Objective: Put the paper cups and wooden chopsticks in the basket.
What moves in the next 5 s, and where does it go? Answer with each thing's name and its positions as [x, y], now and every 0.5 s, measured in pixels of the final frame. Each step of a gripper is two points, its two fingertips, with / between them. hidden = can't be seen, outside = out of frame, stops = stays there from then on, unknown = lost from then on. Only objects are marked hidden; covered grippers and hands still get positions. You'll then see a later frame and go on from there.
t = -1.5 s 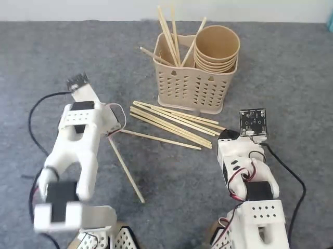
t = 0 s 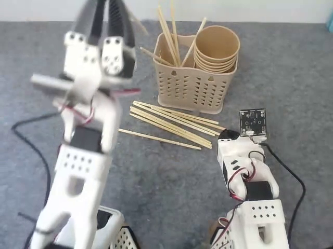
wooden chopstick: [122, 6] [133, 46] [145, 86] [130, 97] [114, 109] [114, 109] [114, 109] [114, 109] [114, 109] [110, 117] [95, 75]
left gripper: [105, 0]/[112, 0] [123, 0]/[138, 0] [142, 0]/[163, 0] [112, 55]/[131, 51] [83, 110]/[99, 102] [88, 112]/[103, 106] [93, 113]/[107, 111] [96, 113]/[109, 114] [100, 113]/[109, 117] [105, 121]/[108, 123] [92, 80]/[96, 81]

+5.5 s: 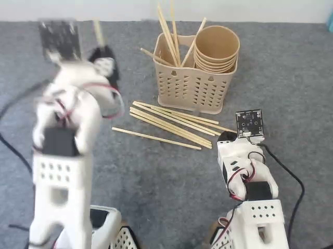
wooden chopstick: [106, 60] [150, 30] [167, 34] [184, 38] [198, 41] stops
wooden chopstick: [157, 139] [157, 139] [157, 139] [157, 139] [157, 139] [157, 139] [157, 139] [155, 135] [151, 127] [147, 118] [159, 87]
left gripper: [99, 46]/[106, 45] [144, 25]/[151, 25] [132, 32]/[148, 33] [120, 40]/[146, 41] [105, 52]/[138, 53] [81, 84]/[106, 81] [57, 116]/[73, 108] [43, 134]/[54, 124] [43, 133]/[55, 123] stops
right gripper: [222, 133]/[227, 131] [222, 133]/[227, 131] [222, 133]/[227, 131] [222, 133]/[227, 131] [216, 134]/[221, 131] [186, 135]/[193, 130] [157, 136]/[164, 129] [138, 132]/[144, 124] [133, 120]/[138, 113] [128, 107]/[132, 102] [139, 66]/[144, 63]

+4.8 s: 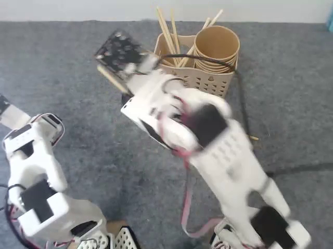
wooden chopstick: [145, 108] [180, 56] [184, 52] [193, 22] [190, 35] [191, 48] stops
left gripper: [44, 130]/[55, 120] [44, 130]/[55, 120] [44, 130]/[55, 120] [44, 130]/[55, 120] [45, 128]/[57, 118] [48, 127]/[60, 117] [56, 125]/[69, 116] [83, 118]/[98, 112] [121, 96]/[135, 93] [133, 99]/[147, 98] [138, 101]/[151, 100]
right gripper: [123, 94]/[128, 90] [162, 25]/[169, 22] [183, 28]/[189, 27] [197, 0]/[204, 0] [188, 13]/[194, 13] [199, 31]/[213, 28] [229, 98]/[241, 97] [232, 116]/[236, 114] stops

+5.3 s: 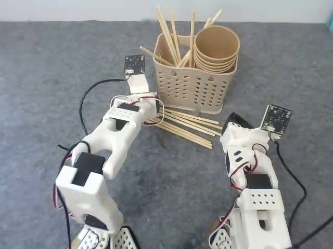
wooden chopstick: [198, 41] [198, 41] [198, 41] [198, 41] [199, 43] [197, 51] [196, 52] [196, 52] [196, 52] [196, 51] [196, 49]
wooden chopstick: [191, 47] [191, 47] [191, 47] [191, 47] [195, 49] [197, 56] [197, 58] [197, 58] [197, 58] [197, 57] [196, 55]
wooden chopstick: [176, 113] [176, 113] [177, 114] [177, 115] [174, 124] [175, 135] stops
wooden chopstick: [193, 123] [193, 123] [193, 125] [193, 126] [193, 132] [194, 139] stops
wooden chopstick: [171, 131] [171, 131] [171, 131] [171, 132] [169, 141] [170, 152] stops
wooden chopstick: [171, 128] [171, 128] [171, 128] [171, 129] [169, 137] [170, 149] stops
wooden chopstick: [171, 125] [171, 125] [171, 126] [171, 127] [169, 136] [170, 148] stops
wooden chopstick: [174, 119] [174, 119] [174, 121] [174, 123] [173, 133] [171, 146] stops
wooden chopstick: [215, 126] [215, 126] [215, 127] [214, 128] [214, 131] [214, 135] stops
beige plastic basket: [195, 76] [195, 76] [195, 76] [195, 76] [197, 77] [200, 84] [200, 86] [200, 86] [200, 86] [200, 84] [199, 83]
stack of paper cups: [216, 54] [216, 54] [216, 54] [216, 54] [219, 56] stops
left gripper: [142, 105]/[153, 104] [143, 103]/[153, 102] [145, 109]/[152, 109] [146, 115]/[152, 116] [147, 128]/[152, 128] [141, 142]/[147, 143] [113, 131]/[124, 131] [66, 113]/[75, 109] [56, 108]/[63, 106] stops
right gripper: [231, 114]/[235, 113] [231, 114]/[235, 113] [231, 114]/[235, 113] [231, 114]/[235, 113] [231, 114]/[235, 113] [231, 114]/[235, 113] [223, 122]/[227, 120] [175, 127]/[180, 125] [175, 107]/[180, 105] [178, 110]/[182, 108] [180, 112]/[184, 110]

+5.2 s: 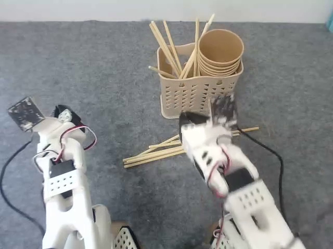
wooden chopstick: [175, 137] [175, 137] [175, 137] [180, 151] [186, 164] [176, 147] [166, 105] [196, 48] [195, 26] [194, 47] [194, 56]
wooden chopstick: [194, 141] [194, 141] [194, 141] [186, 143] [179, 144] [176, 145] stops
wooden chopstick: [170, 155] [170, 155] [170, 155] [170, 168] [171, 181] [171, 186] stops
wooden chopstick: [170, 151] [170, 151] [170, 151] [170, 164] [171, 176] [171, 181] stops
left gripper: [55, 107]/[61, 105] [45, 111]/[52, 107] [43, 120]/[49, 115] [43, 120]/[49, 115] [43, 120]/[49, 115] [43, 120]/[49, 115] [43, 120]/[49, 115] [44, 119]/[50, 115] [49, 117]/[55, 112] [57, 116]/[64, 111] [78, 116]/[87, 113]
right gripper: [181, 114]/[185, 112] [172, 164]/[180, 158] [155, 167]/[163, 157] [152, 162]/[159, 154] [150, 157]/[155, 152] [137, 129]/[141, 124] [138, 82]/[145, 76] [208, 19]/[218, 17] [203, 4]/[213, 4] [211, 24]/[224, 22] [251, 81]/[264, 82]

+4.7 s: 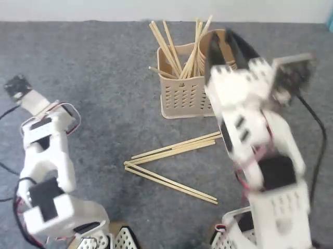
wooden chopstick: [176, 145] [176, 145] [176, 145] [176, 146] [175, 147] [173, 149] [157, 144] [136, 123] [132, 110] [118, 52] [133, 13]
left gripper: [60, 116]/[67, 111] [89, 116]/[100, 115] [119, 134]/[130, 137] [142, 149]/[153, 156] [142, 154]/[150, 160] [142, 159]/[147, 164] [129, 153]/[132, 157] [106, 132]/[109, 136] [95, 120]/[97, 126] [101, 81]/[107, 83] [132, 49]/[140, 48]
right gripper: [214, 32]/[228, 29] [275, 114]/[288, 117] [273, 144]/[284, 148] [271, 169]/[280, 172] stops

